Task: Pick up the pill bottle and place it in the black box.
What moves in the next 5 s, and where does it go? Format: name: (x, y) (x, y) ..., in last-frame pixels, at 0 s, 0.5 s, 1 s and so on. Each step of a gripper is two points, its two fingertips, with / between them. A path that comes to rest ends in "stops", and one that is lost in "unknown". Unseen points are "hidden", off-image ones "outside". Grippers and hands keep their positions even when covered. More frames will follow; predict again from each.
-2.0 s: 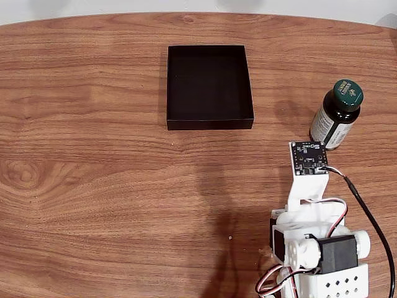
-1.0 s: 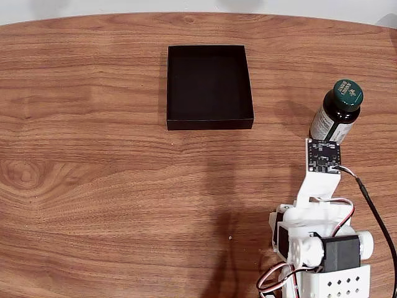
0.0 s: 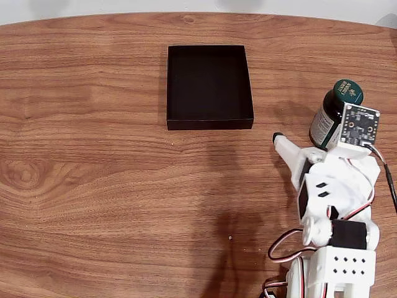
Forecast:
pill bottle with green cap: (335, 115) (335, 115) (335, 115) (330, 107) (330, 106) (328, 105) (321, 101) (320, 100) (321, 92) (310, 88) (277, 78)
gripper: outside/(354, 14) outside/(368, 20) outside/(362, 12) outside/(359, 4) outside outside outside/(348, 2) (392, 23)/(345, 5) (391, 20)/(358, 7) (385, 16)/(349, 3) (370, 50)/(319, 34)

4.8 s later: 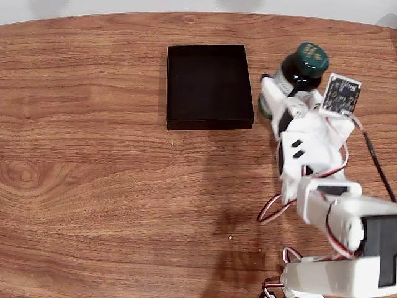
pill bottle with green cap: (292, 81) (253, 72) (235, 70) (224, 68) (216, 73) (208, 80) (207, 81) (208, 80) (208, 79) (206, 76) (204, 75)
gripper: (375, 34)/(330, 19) (359, 62)/(303, 55) (337, 63)/(282, 62) (315, 53)/(266, 53) (292, 59)/(248, 64) (284, 74)/(243, 82) (283, 77)/(243, 83) (283, 77)/(244, 83) (279, 70)/(239, 76) (279, 58)/(210, 68) (289, 47)/(216, 56)

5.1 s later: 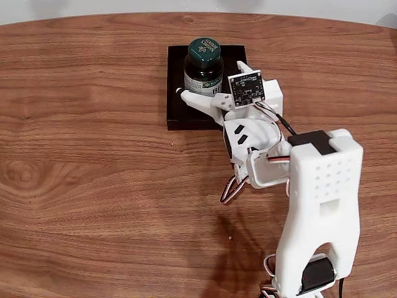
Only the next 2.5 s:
gripper: (293, 44)/(219, 51) (319, 31)/(237, 38) (337, 10)/(255, 12) outside (343, 13)/(274, 11) (338, 27)/(277, 26)

